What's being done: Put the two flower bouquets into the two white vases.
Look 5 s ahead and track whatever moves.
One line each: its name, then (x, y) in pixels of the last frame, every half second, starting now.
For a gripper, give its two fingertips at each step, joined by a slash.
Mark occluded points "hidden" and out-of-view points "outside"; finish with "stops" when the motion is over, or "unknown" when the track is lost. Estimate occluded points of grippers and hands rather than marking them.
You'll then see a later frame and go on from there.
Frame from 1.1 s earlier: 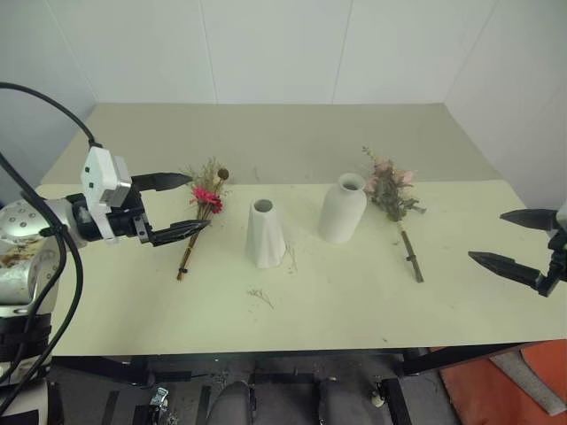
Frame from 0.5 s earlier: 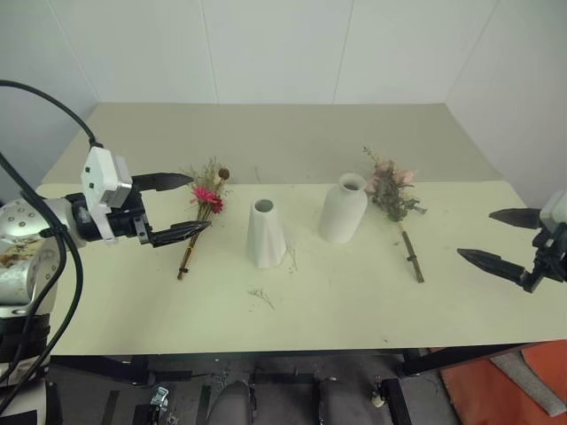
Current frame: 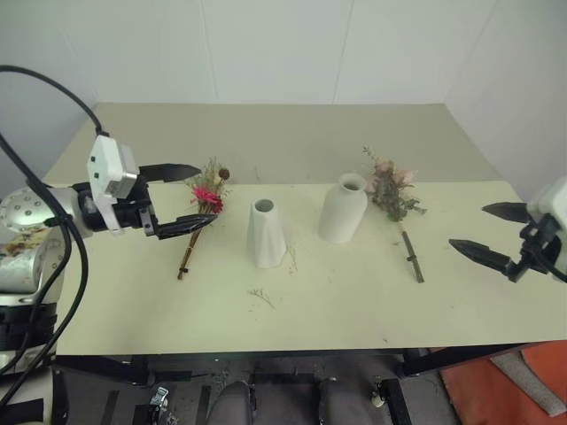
pale pink rose bouquet: (393, 202) (393, 202) (392, 202) (405, 166) (442, 77) (438, 30) (405, 40) (388, 58) (361, 91) (351, 110) (353, 117)
left gripper: (202, 171)/(218, 216) (247, 171)/(256, 220) (262, 175)/(269, 224) (255, 179)/(263, 227) (245, 172)/(256, 219) (236, 169)/(248, 215) (232, 170)/(246, 217) (231, 169)/(245, 216) (231, 169)/(245, 216) (203, 164)/(225, 206) (173, 169)/(200, 198)
right gripper: (481, 208)/(448, 241) (434, 194)/(405, 222) (405, 196)/(389, 226) (409, 177)/(401, 190) (429, 94)/(422, 97) (410, 63)/(403, 60) (380, 83)/(374, 80) (364, 111)/(357, 108) (360, 128)/(336, 132) (376, 143)/(340, 157) (390, 162)/(355, 186)

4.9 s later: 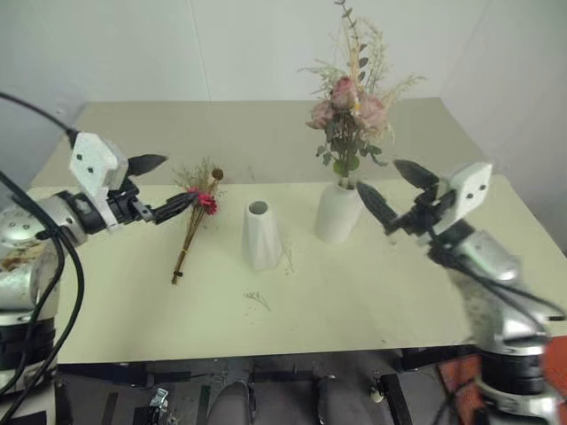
magenta daisy bouquet: (202, 209) (202, 209) (202, 209) (204, 204) (158, 85) (234, 27) (232, 57) (220, 66) (236, 82) (254, 109) (260, 135)
left gripper: (167, 158)/(198, 193) (193, 212)/(207, 218) (191, 221)/(222, 227) (194, 221)/(204, 224) (171, 119)/(181, 117) (259, 62)/(264, 62) (255, 99)/(261, 100) (247, 104)/(253, 104) (259, 118)/(264, 118) (270, 149)/(276, 150) (271, 166)/(280, 172)
right gripper: (393, 161)/(356, 182) (377, 165)/(348, 203) (379, 174)/(350, 214) (383, 180)/(353, 217) (384, 182)/(354, 219) (385, 227)/(360, 267) (392, 222)/(365, 261) (393, 219)/(364, 256) (397, 221)/(368, 257) (401, 221)/(370, 257) (396, 220)/(367, 257)

